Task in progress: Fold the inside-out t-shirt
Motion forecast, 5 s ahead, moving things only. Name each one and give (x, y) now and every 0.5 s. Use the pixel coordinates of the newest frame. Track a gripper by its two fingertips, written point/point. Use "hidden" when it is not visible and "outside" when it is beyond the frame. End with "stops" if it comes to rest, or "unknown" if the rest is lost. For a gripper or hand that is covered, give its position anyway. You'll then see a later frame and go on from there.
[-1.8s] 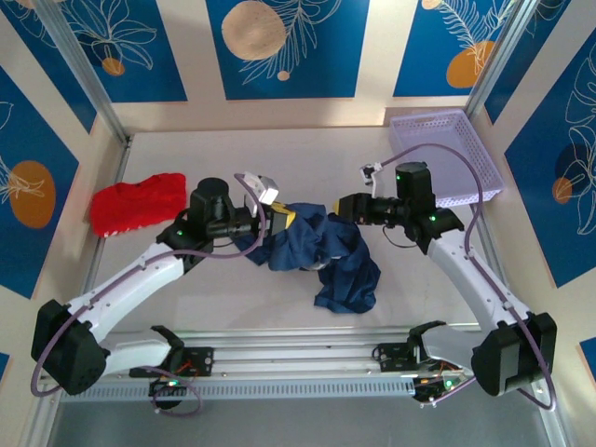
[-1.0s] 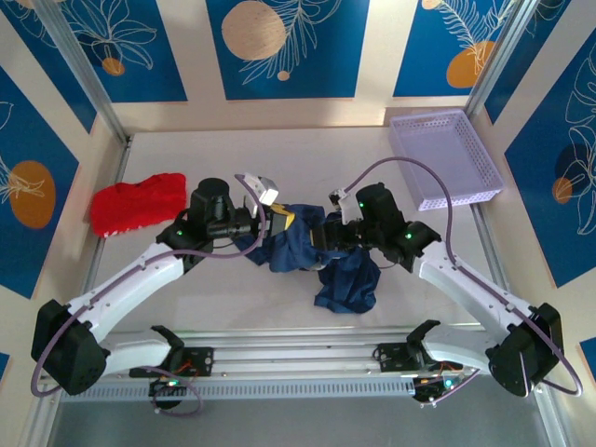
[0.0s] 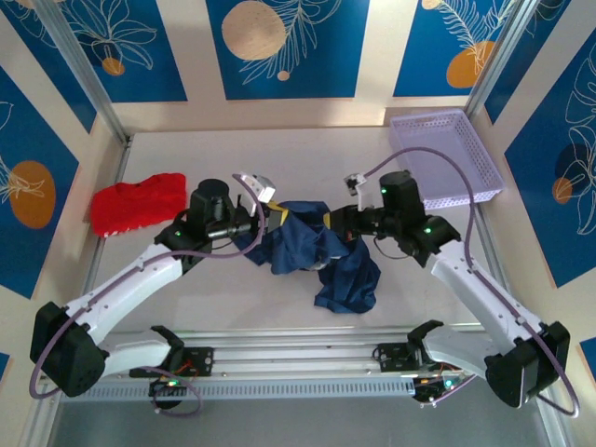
robot's left gripper: (285, 210)/(285, 210) (279, 208)/(286, 213) (295, 222)/(299, 231) (313, 214)/(318, 221) (319, 218)/(319, 218) (322, 232)/(322, 232) (322, 239)/(325, 251) (300, 213)/(308, 220) (312, 217)/(316, 221) (301, 204)/(301, 204) (290, 214)/(290, 214)
robot's right gripper: (326, 218)/(326, 218) (326, 202)/(326, 202) (327, 200)/(327, 200) (327, 202)/(327, 202) (331, 202)/(331, 202) (332, 199)/(332, 199) stops

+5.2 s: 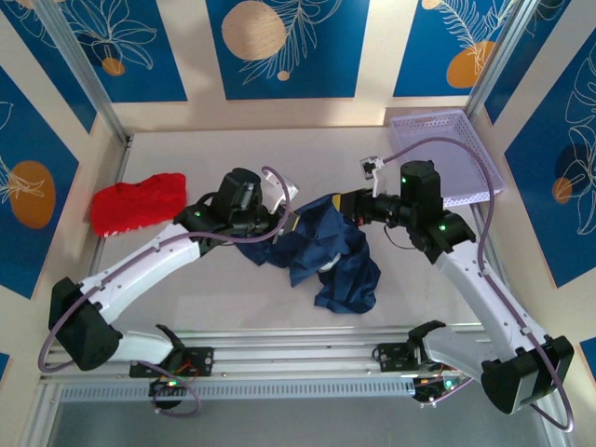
robot's left gripper: (296, 218)/(296, 218) (293, 212)/(293, 212) (295, 208)/(295, 208) (295, 206)/(295, 206) (294, 206)/(294, 206) (293, 206)/(293, 206) (301, 205)/(301, 205) (300, 201)/(300, 201) stops
robot's right gripper: (335, 198)/(335, 198) (335, 203)/(337, 202) (327, 219)/(338, 214) (314, 229)/(327, 221) (314, 222)/(318, 220) (337, 205)/(338, 205) (333, 202)/(334, 202) (333, 213)/(341, 211) (331, 208)/(345, 201) (311, 219)/(331, 203) (328, 209)/(342, 201)

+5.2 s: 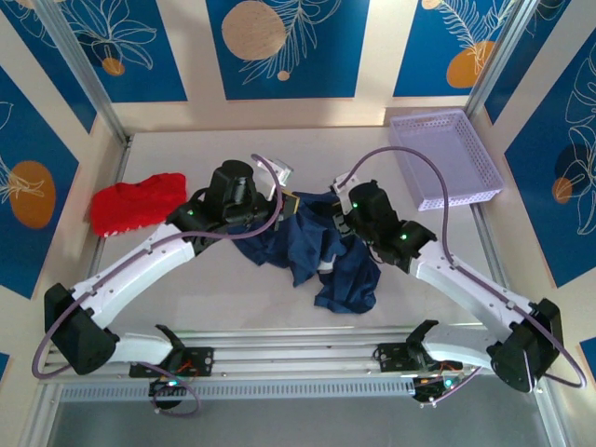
robot's left gripper: (297, 199)/(297, 199) (300, 207)/(300, 207) (301, 222)/(302, 223) (297, 226)/(308, 239) (277, 211)/(294, 227) (275, 207)/(295, 228) (290, 209)/(295, 215) (296, 218)/(296, 218) (297, 229)/(297, 229) (280, 225)/(280, 225) (266, 216)/(266, 216)
robot's right gripper: (336, 204)/(340, 202) (339, 198)/(344, 196) (335, 186)/(335, 186) (322, 181)/(323, 181) (319, 184)/(320, 183) (319, 183)/(320, 183) (320, 183)/(320, 183) (320, 182)/(321, 182) (321, 177)/(321, 177) (310, 181)/(325, 179) (340, 238)/(358, 239)

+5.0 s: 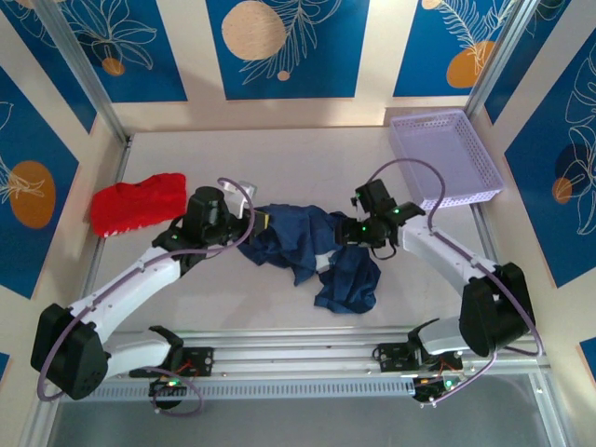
navy blue t-shirt: (314, 251) (309, 246) (295, 241) (280, 237) (275, 235) (276, 235) (277, 235) (278, 235) stops
robot's left gripper: (266, 216)/(266, 216) (254, 202)/(254, 202) (199, 140)/(199, 140) (172, 161)/(172, 161) (186, 184)/(186, 184) (190, 184)/(190, 184) (191, 186)/(191, 186) stops
robot's right gripper: (340, 237)/(358, 238) (361, 230)/(361, 230) (382, 167)/(382, 167) (320, 248)/(328, 247) (334, 232)/(352, 234) (338, 236)/(352, 239) (334, 238)/(349, 241) (337, 245)/(344, 246) (349, 221)/(349, 221) (370, 189)/(371, 189) (351, 205)/(360, 207)

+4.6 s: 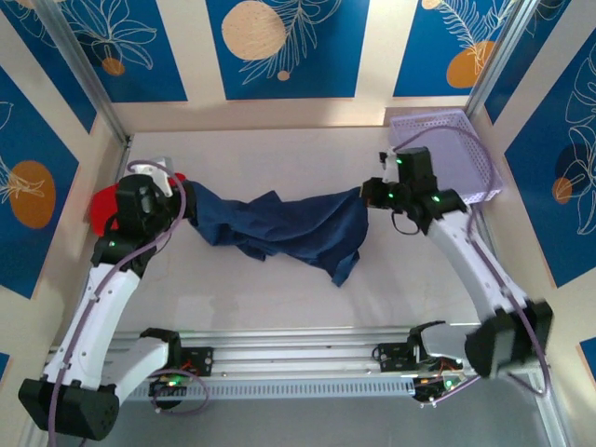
navy blue t-shirt: (282, 226) (280, 232) (280, 232) (279, 232) (280, 232) (282, 232) (282, 234) (282, 234) (282, 228) (279, 199) (276, 170)
robot's left gripper: (190, 187)/(190, 187) (193, 190)/(193, 190) (194, 191)/(194, 191) (194, 191)/(194, 191) (194, 191)/(194, 191) (194, 191)/(194, 191) (194, 191)/(194, 191) (194, 191)/(194, 191) (194, 191)/(194, 191) (180, 171)/(180, 171) (103, 87)/(103, 87)
robot's right gripper: (364, 190)/(364, 190) (352, 205)/(363, 207) (348, 222)/(360, 225) (341, 222)/(352, 224) (345, 221)/(346, 221) (353, 220)/(354, 220) (350, 235)/(357, 237) (351, 237)/(355, 237) (355, 230)/(355, 230) (394, 158)/(395, 159) (454, 95)/(454, 95)

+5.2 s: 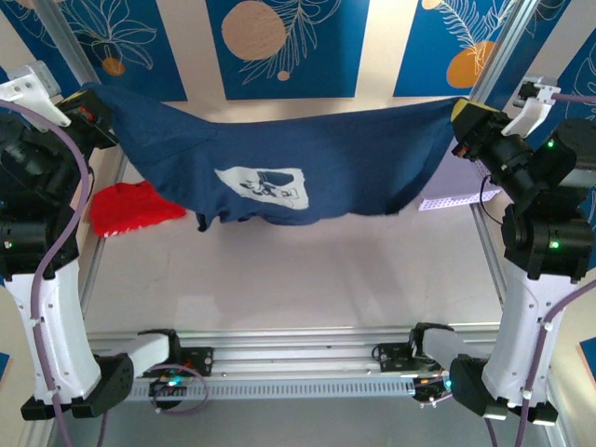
navy blue t-shirt: (275, 158) (299, 200) (265, 157) (267, 180) (280, 210) (280, 220) stops
robot's left gripper: (98, 88)/(98, 88) (153, 115)/(153, 115) (104, 70)/(104, 70) (28, 50)/(28, 50) (174, 71)/(174, 71) (197, 126)/(217, 120) (237, 198)/(256, 192) (318, 243)/(332, 259) (347, 257)/(353, 273) (337, 248)/(337, 248) (337, 251)/(337, 251)
robot's right gripper: (462, 102)/(462, 102) (428, 124)/(428, 124) (438, 97)/(438, 97) (491, 108)/(491, 108) (421, 101)/(422, 101) (379, 145)/(391, 148) (372, 247)/(389, 253) (375, 258)/(383, 262) (382, 255)/(383, 255) (384, 236)/(384, 236) (382, 235)/(393, 239)

